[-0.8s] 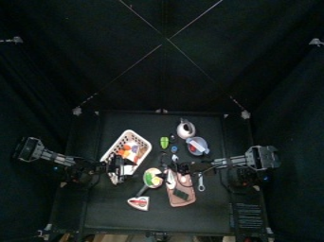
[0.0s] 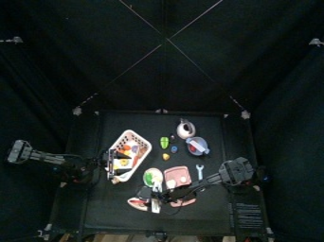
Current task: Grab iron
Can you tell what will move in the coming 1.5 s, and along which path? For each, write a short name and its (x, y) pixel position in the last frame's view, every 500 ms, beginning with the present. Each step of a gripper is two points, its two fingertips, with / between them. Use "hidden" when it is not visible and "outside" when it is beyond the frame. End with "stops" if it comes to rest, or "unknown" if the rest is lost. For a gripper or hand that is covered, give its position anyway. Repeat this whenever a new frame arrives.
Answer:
right gripper: (142, 204)/(138, 193) (139, 204)/(136, 194) (137, 204)/(135, 196) (135, 204)/(135, 198)

